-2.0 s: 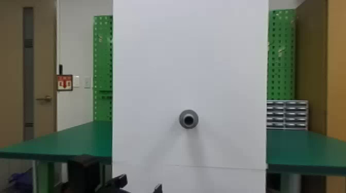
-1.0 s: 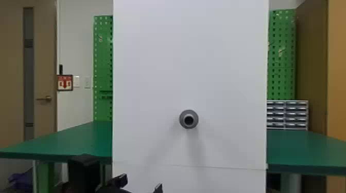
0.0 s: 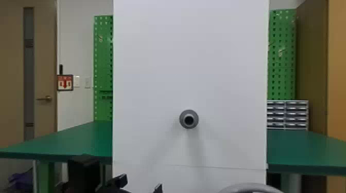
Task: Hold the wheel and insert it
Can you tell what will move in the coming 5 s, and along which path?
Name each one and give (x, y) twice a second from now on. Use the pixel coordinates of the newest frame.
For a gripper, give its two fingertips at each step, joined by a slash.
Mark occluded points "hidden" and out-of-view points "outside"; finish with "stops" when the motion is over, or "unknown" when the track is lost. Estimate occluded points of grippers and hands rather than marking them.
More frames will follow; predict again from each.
gray five-spoke wheel: (253, 192) (260, 192) (260, 189) (259, 165) (256, 140) (256, 125) (256, 123) (253, 122) (243, 122) (224, 123) (215, 123)
right gripper: outside outside (305, 185)/(321, 190) (311, 164)/(323, 167) (307, 136)/(318, 137) (307, 120)/(319, 121) (307, 118)/(319, 119) (303, 118)/(315, 119) (292, 118)/(304, 119) (273, 117)/(284, 118) (263, 118)/(273, 119)

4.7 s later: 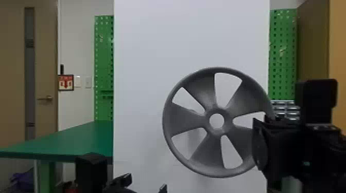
gray five-spoke wheel: (219, 122) (212, 123) (205, 125) (197, 123) (189, 122) stops
left gripper: (129, 177)/(165, 187) (131, 177)/(167, 187) (133, 176)/(169, 187) (135, 176)/(171, 187) stops
right gripper: (267, 116)/(278, 118) (260, 118)/(270, 119) (253, 120)/(263, 121) (246, 118)/(256, 119) (238, 117)/(248, 117) (235, 117)/(245, 117) (238, 116)/(248, 117) (238, 117)/(247, 118) (237, 118)/(246, 119) (235, 119)/(244, 120) (234, 119)/(243, 119)

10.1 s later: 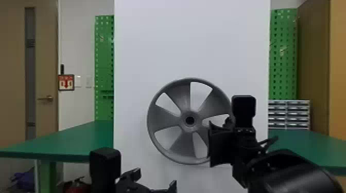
left gripper: (138, 172)/(175, 183) (139, 172)/(175, 182) (139, 171)/(176, 182) (139, 171)/(176, 182) (139, 171)/(176, 182) (139, 171)/(176, 182) (138, 172)/(174, 183) (138, 171)/(174, 181) (137, 170)/(173, 180) (135, 169)/(171, 178) (132, 169)/(168, 178)
right gripper: (228, 119)/(236, 120) (227, 119)/(236, 120) (227, 120)/(236, 121) (222, 121)/(243, 123) (214, 123)/(255, 127) (213, 123)/(257, 127) (205, 129)/(250, 133) (210, 147)/(255, 151) (217, 164)/(263, 169) outside outside

